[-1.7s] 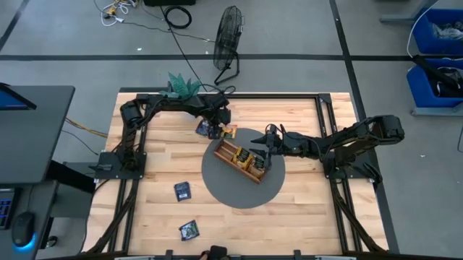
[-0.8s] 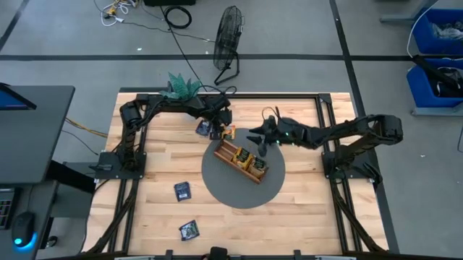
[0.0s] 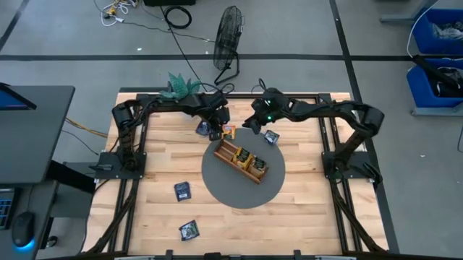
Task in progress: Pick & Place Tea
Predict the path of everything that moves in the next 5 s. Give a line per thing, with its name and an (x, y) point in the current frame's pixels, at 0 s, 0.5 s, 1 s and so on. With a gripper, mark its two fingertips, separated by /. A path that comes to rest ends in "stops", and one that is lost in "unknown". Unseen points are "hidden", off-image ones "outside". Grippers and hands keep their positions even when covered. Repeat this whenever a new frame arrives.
yellow tea bag: (229, 132) (229, 132) (229, 132) (229, 132) (229, 132) (229, 132) (229, 132) (228, 132) (228, 132) (224, 131) (213, 134)
robot's left gripper: (222, 126)/(223, 132) (230, 120)/(230, 127) (218, 122)/(219, 129) (215, 125)/(216, 132) (214, 125)/(215, 132) (211, 115)/(213, 123) (218, 119)/(218, 120) (223, 127)/(223, 127) (224, 132)/(224, 132) (216, 133)/(216, 133) (205, 136)/(205, 136)
robot's right gripper: (242, 126)/(245, 122) (239, 126)/(242, 123) (237, 128)/(240, 125) (237, 127)/(240, 124) (235, 127)/(235, 126) (238, 128)/(238, 128) (249, 132)/(249, 132) (251, 138)/(251, 138) stops

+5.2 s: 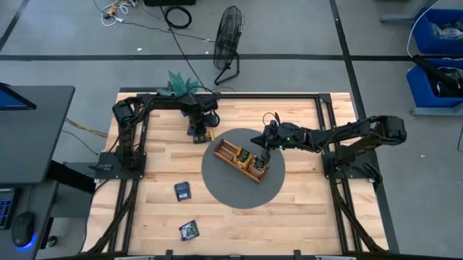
yellow tea bag: (208, 135) (208, 140) (205, 146) (202, 147) (201, 147) (201, 147) (201, 147) (201, 147) hidden hidden hidden
robot's left gripper: (200, 138)/(200, 139) (200, 143)/(200, 143) (195, 150)/(195, 150) (197, 148)/(197, 148) (196, 149)/(196, 150) (195, 154)/(196, 162) (195, 150)/(196, 159) (198, 149)/(198, 158) (198, 153)/(198, 156) (198, 156)/(198, 156) (196, 157)/(196, 157)
robot's right gripper: (251, 140)/(251, 140) (251, 141)/(251, 141) (250, 143)/(250, 143) (250, 145)/(250, 145) (250, 148)/(250, 148) (250, 151)/(250, 151) (251, 152)/(251, 152) stops

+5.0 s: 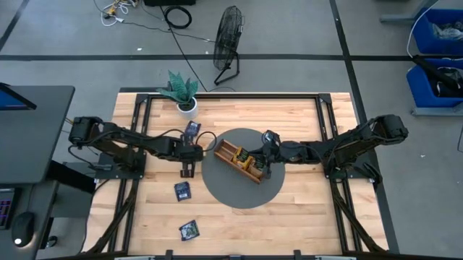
yellow tea bag: hidden (201, 155) (202, 157) (203, 161) (205, 165) stops
robot's left gripper: (196, 157)/(196, 157) (197, 159)/(197, 159) (197, 162)/(197, 162) (198, 165)/(198, 165) (200, 166)/(200, 166) (200, 166)/(200, 166) (198, 169)/(198, 175) (199, 171)/(198, 181) (200, 171)/(200, 177) stops
robot's right gripper: (249, 155)/(249, 153) (242, 159)/(242, 153) (225, 167)/(224, 157) (215, 171)/(214, 162) (212, 172)/(211, 163) (211, 173)/(210, 164) (215, 175)/(214, 167) stops

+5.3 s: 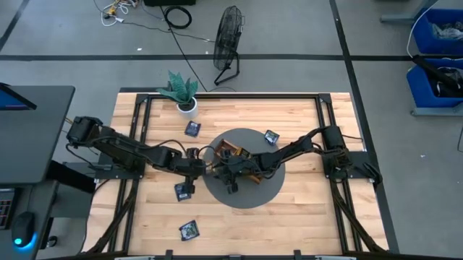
yellow tea bag: (208, 167) (208, 167) (209, 167) (212, 167) hidden hidden (240, 162) stops
robot's left gripper: (202, 174)/(202, 174) (203, 174)/(203, 174) (204, 173)/(204, 174) (207, 165)/(207, 171) (203, 156)/(203, 161) (196, 152)/(196, 156) (193, 145)/(193, 150) stops
robot's right gripper: (213, 177)/(212, 169) (213, 178)/(211, 170) (213, 171)/(213, 171) (218, 166)/(218, 166) (228, 157)/(228, 157) (238, 158)/(238, 158) (241, 160)/(241, 160) (244, 158)/(244, 158) (242, 161)/(242, 161) (242, 162)/(243, 161) (244, 156)/(245, 153)

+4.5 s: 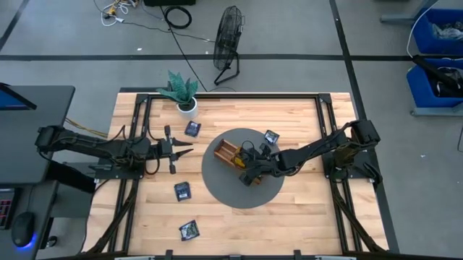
robot's right gripper: (242, 162)/(243, 161) (244, 156)/(245, 153) (262, 149)/(264, 146) (272, 147)/(274, 145) (274, 149)/(277, 142) (273, 149)/(276, 142) (271, 148)/(273, 141) (269, 146)/(271, 139) (270, 144)/(271, 139) (272, 139)/(272, 139) (270, 138)/(270, 138)

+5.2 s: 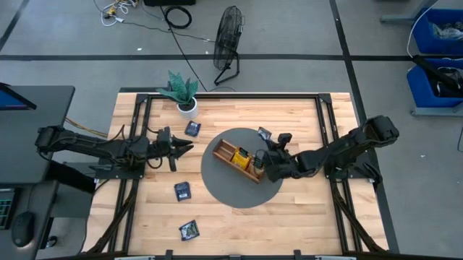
dark blue tea bag: (264, 134) (251, 146) (243, 151) (237, 153) (231, 153) (227, 153) (224, 154) (222, 154) (222, 156) (220, 159) (218, 160)
robot's left gripper: (193, 142)/(194, 146) (193, 143)/(194, 145) (195, 143)/(195, 146) (208, 146)/(209, 148) (217, 149)/(218, 153) (216, 148)/(218, 152) (217, 149)/(218, 153) (217, 150)/(217, 152) (217, 152)/(217, 152) (216, 155)/(216, 155) (215, 156)/(215, 156)
robot's right gripper: (267, 141)/(267, 141) (257, 154)/(257, 154) (251, 159)/(251, 159) (245, 158)/(245, 158) (237, 160)/(237, 160) (236, 161)/(236, 161) (232, 159)/(232, 159) (230, 160)/(230, 160) (233, 155)/(233, 154) (238, 154)/(238, 152) (235, 157)/(236, 153)

